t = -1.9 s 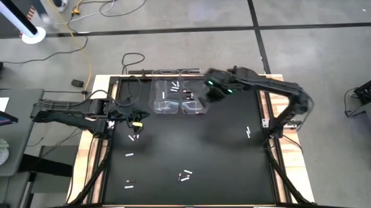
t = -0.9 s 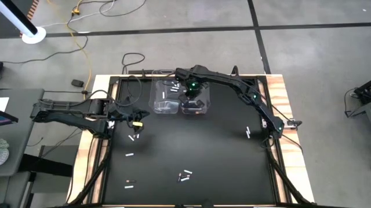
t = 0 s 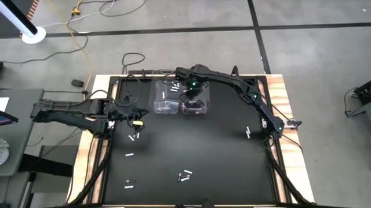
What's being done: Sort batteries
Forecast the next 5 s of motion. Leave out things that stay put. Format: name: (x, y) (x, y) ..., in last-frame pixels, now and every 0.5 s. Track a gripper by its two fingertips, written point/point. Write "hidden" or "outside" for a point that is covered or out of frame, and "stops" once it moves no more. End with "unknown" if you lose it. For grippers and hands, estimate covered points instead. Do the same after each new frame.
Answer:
white battery: (248, 130) (248, 130) (248, 130) (248, 130) (248, 130) (248, 130) (249, 130) (249, 130) (240, 117) (230, 104) (198, 97)
robot's right gripper: (190, 99)/(194, 96) (195, 88)/(199, 85) (222, 96)/(227, 92) (243, 120)/(249, 118) (245, 129)/(250, 127) (247, 130)/(252, 129) (246, 129)/(250, 129) (247, 129)/(248, 129) (242, 124)/(243, 123) (231, 105)/(232, 105) (197, 90)/(198, 90)

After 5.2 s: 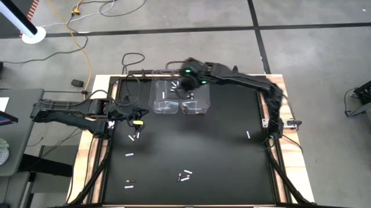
white battery: (179, 95) hidden hidden hidden hidden hidden hidden (170, 97) stops
robot's right gripper: (177, 88)/(178, 87) (160, 96)/(161, 95) (163, 96)/(164, 95) (164, 97)/(165, 95) (165, 97)/(166, 96) (165, 97)/(167, 95) (165, 97)/(168, 94) (181, 89)/(184, 86) (207, 99)/(210, 96) (236, 118)/(240, 115) (248, 133)/(252, 131)

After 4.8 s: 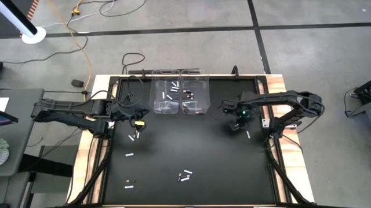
white battery: (248, 135) (248, 135) (248, 135) (245, 131) (230, 115) (216, 99) hidden hidden hidden hidden (157, 107)
robot's right gripper: (244, 127)/(248, 125) (247, 137)/(251, 136) (248, 137)/(249, 137) (245, 134)/(246, 133) (231, 117)/(231, 117) (189, 92)/(190, 92) (157, 92)/(157, 92) (166, 98)/(166, 97) (167, 98)/(169, 96) (169, 89)/(171, 86) (196, 91)/(198, 89)

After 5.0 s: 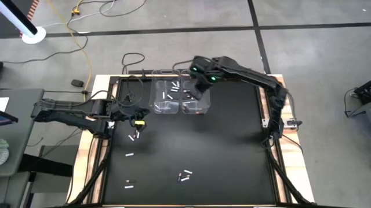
robot's left gripper: (149, 110)/(150, 111) (149, 109)/(151, 111) (144, 113)/(146, 113) (132, 125)/(134, 125) (131, 130)/(133, 131) (130, 131)/(131, 137) (129, 135)/(128, 141) (128, 138)/(126, 144) (130, 136)/(128, 142) stops
robot's right gripper: (196, 91)/(198, 89) (221, 114)/(223, 113) (225, 128)/(228, 126) (225, 128)/(227, 126) (224, 128)/(226, 126) (220, 127)/(223, 125) (216, 125)/(219, 124) stops

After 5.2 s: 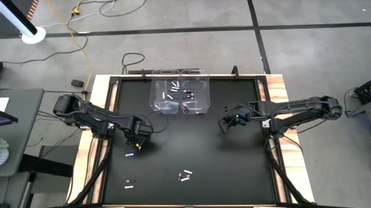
white battery: hidden hidden hidden (160, 133) (165, 133) (169, 133) (173, 132) (177, 132) (181, 132) (184, 132) (188, 131)
robot's left gripper: (132, 136)/(132, 142) (130, 138)/(130, 143) (131, 139)/(131, 139) (136, 139)/(136, 139) (150, 136)/(150, 137) (162, 96)/(163, 97) (169, 83)/(169, 84) (169, 94)/(169, 94) (168, 93)/(170, 96) (166, 84)/(169, 87) (159, 86)/(164, 89)

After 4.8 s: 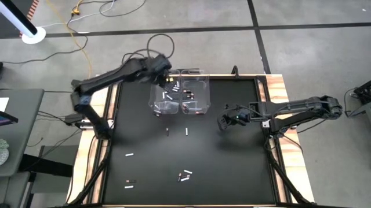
robot's left gripper: (162, 78)/(166, 81) (156, 109)/(159, 113) (146, 124)/(148, 127) (139, 129)/(140, 132) (138, 133)/(138, 137) (137, 133)/(137, 137) (137, 133)/(137, 137) (137, 133)/(137, 137) (137, 132)/(137, 136) (138, 127)/(139, 130) (138, 116)/(140, 118)
robot's right gripper: (217, 120)/(219, 119) (225, 132)/(227, 131) (211, 137)/(212, 137) (186, 131)/(189, 130) (185, 130)/(194, 128) (187, 133)/(194, 132) (191, 135)/(191, 135) (189, 134)/(190, 134) (186, 131)/(186, 131) (175, 100)/(175, 99) (174, 79)/(174, 79)

